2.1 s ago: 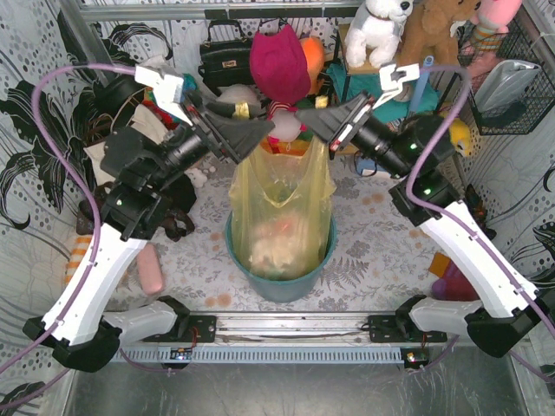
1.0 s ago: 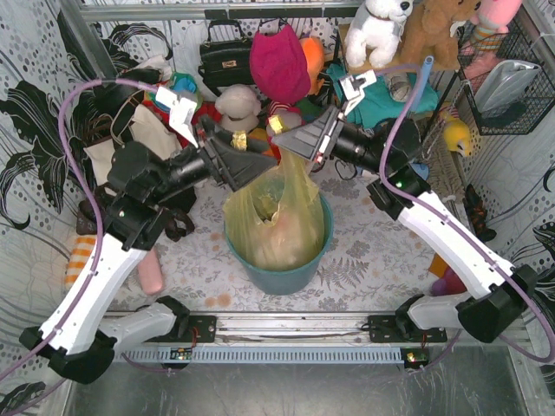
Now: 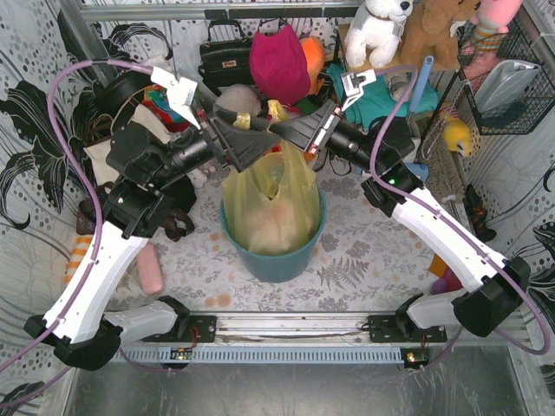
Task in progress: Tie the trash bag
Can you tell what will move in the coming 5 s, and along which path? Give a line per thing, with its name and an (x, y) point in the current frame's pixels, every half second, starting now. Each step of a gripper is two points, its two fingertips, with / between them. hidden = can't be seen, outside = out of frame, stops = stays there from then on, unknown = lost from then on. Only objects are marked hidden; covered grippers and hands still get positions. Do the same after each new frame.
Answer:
yellow plastic trash bag: (271, 198) (277, 186) (272, 197) (272, 194) (271, 192) (269, 192) (269, 191) (283, 189) stops
teal trash bin: (272, 228) (272, 224) (272, 224) (272, 224) (272, 224) (272, 224) (273, 224) (284, 221) stops
robot's left gripper: (267, 122)/(279, 137) (277, 94)/(285, 113) (259, 122)/(273, 135) (221, 136)/(243, 149) (197, 186)/(220, 183) (212, 211)/(227, 208) (220, 213)/(226, 212) (236, 206)/(239, 206) (225, 194)/(238, 192) (216, 154)/(231, 156) (273, 166)/(276, 179)
robot's right gripper: (272, 125)/(273, 124) (298, 86)/(299, 82) (280, 118)/(285, 115) (302, 119)/(314, 114) (326, 159)/(337, 160) (323, 192)/(331, 194) (319, 200)/(323, 200) (332, 201)/(332, 201) (339, 181)/(349, 182) (344, 131)/(356, 131) (334, 121)/(345, 121)

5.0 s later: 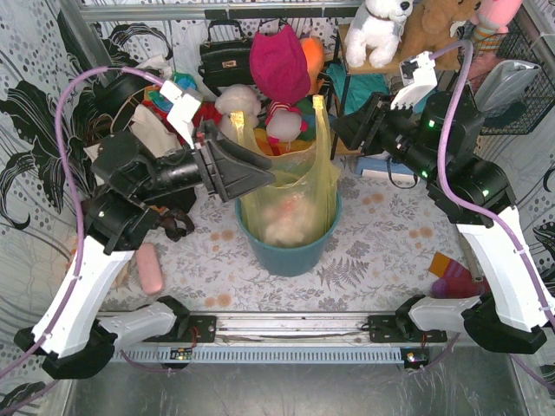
robot's left gripper: (272, 166)/(276, 179) (319, 183)/(333, 200) (316, 159)/(336, 175) (311, 147)/(333, 159) (310, 149)/(332, 160) (308, 147)/(330, 158) (308, 146)/(331, 157) (307, 145)/(330, 156) (306, 145)/(330, 155) (305, 144)/(329, 154) (299, 137)/(324, 146)
robot's right gripper: (334, 121)/(345, 121) (335, 109)/(348, 108) (315, 97)/(324, 96) (319, 96)/(319, 96) (314, 106)/(319, 106) (316, 104)/(316, 104) (314, 97)/(318, 96) (316, 96)/(326, 95) (319, 94)/(325, 94) (316, 95)/(318, 95) (315, 92)/(315, 92)

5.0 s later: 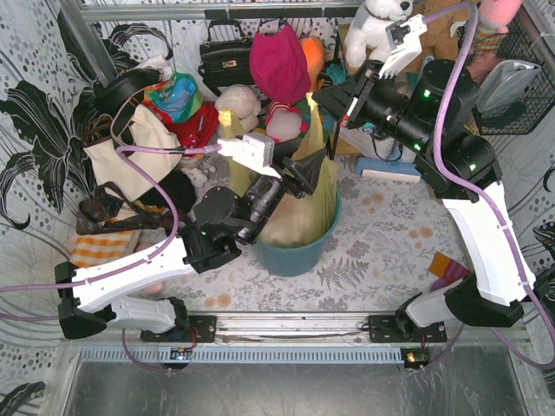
yellow plastic trash bag: (284, 187) (284, 188) (285, 188) (286, 189) (286, 189) (286, 189) (286, 189) (286, 190) (283, 193) (279, 199) (280, 199)
robot's left gripper: (301, 139)/(325, 149) (299, 122)/(329, 135) (290, 102)/(318, 119) (307, 97)/(324, 123) (317, 104)/(326, 123) (317, 104)/(322, 117) (317, 105)/(319, 110) (317, 108)/(317, 108) (314, 128)/(314, 128) (323, 165)/(323, 165) (321, 172)/(321, 172)
robot's right gripper: (315, 93)/(315, 93) (314, 94)/(314, 94) (318, 99)/(318, 99) (319, 103)/(319, 103) (319, 104)/(319, 104) (319, 104)/(319, 104) (320, 104)/(320, 104) (320, 103)/(327, 102) (315, 88)/(325, 84) (266, 93)/(276, 75) (236, 120)/(241, 100)

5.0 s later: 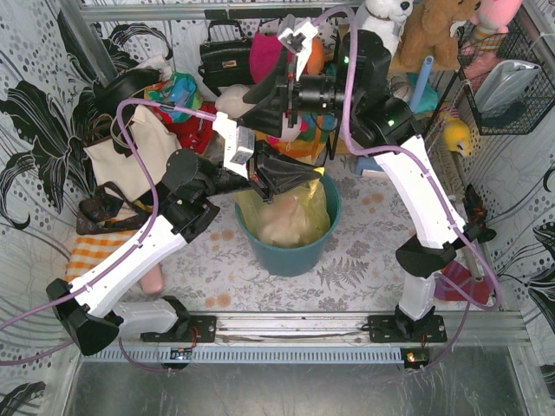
robot's left gripper: (321, 171)/(321, 171) (322, 173)/(322, 173) (322, 174)/(322, 174) (322, 174)/(322, 174) (320, 161)/(320, 161) (307, 143)/(307, 143) (300, 138)/(300, 138) (296, 135)/(296, 135) stops
robot's right gripper: (239, 118)/(244, 98) (221, 121)/(226, 105) (219, 119)/(222, 111) (219, 119)/(219, 119) (224, 107)/(224, 107) (264, 104)/(264, 104) (301, 124)/(301, 124) (310, 156)/(310, 156) (310, 171)/(310, 171) (308, 183)/(308, 183) (291, 192)/(291, 192)

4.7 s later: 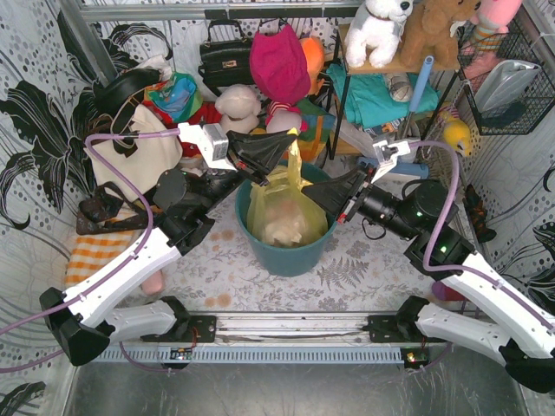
yellow plastic trash bag: (287, 203) (284, 202) (283, 202) (283, 201) (283, 201) (283, 201) (281, 199) (275, 195) stops
teal trash bin: (288, 222) (288, 222) (288, 222) (288, 222) (288, 222) (288, 222) (285, 219) (276, 213) stops
robot's left gripper: (294, 132)/(294, 132) (295, 133)/(295, 133) (294, 133)/(294, 133) (294, 133)/(294, 133) (297, 140)/(297, 140) (297, 141)/(297, 141) (297, 142)/(297, 142) (296, 142)/(297, 143) (236, 119)/(259, 130) (234, 134)/(249, 140) (256, 149)/(263, 160)
robot's right gripper: (302, 188)/(302, 188) (280, 193)/(280, 193) (262, 187)/(262, 187) (275, 176)/(275, 176) (276, 163)/(276, 163) (280, 160)/(280, 160) (284, 151)/(284, 151) (280, 141)/(280, 141) (270, 143)/(270, 143) stops

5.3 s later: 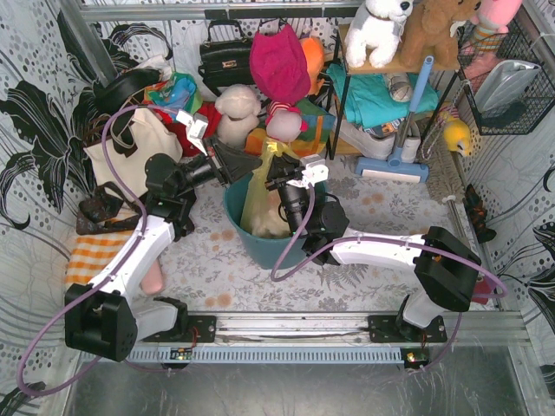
robot's left gripper: (263, 159)/(263, 159) (268, 178)/(268, 178) (268, 177)/(269, 179) (244, 162)/(255, 171) (250, 148)/(266, 162) (271, 169)/(271, 169) (265, 182)/(265, 182) (255, 175)/(256, 178) (227, 151)/(243, 163) (257, 174)/(258, 176) (261, 185)/(261, 185)
robot's right gripper: (270, 142)/(270, 142) (267, 143)/(267, 143) (265, 143)/(265, 143) (264, 144)/(264, 144) (264, 145)/(264, 145) (266, 144)/(266, 144) (260, 148)/(260, 148) (246, 150)/(246, 150) (244, 150)/(244, 150) (246, 148)/(246, 148) (250, 145)/(250, 145)

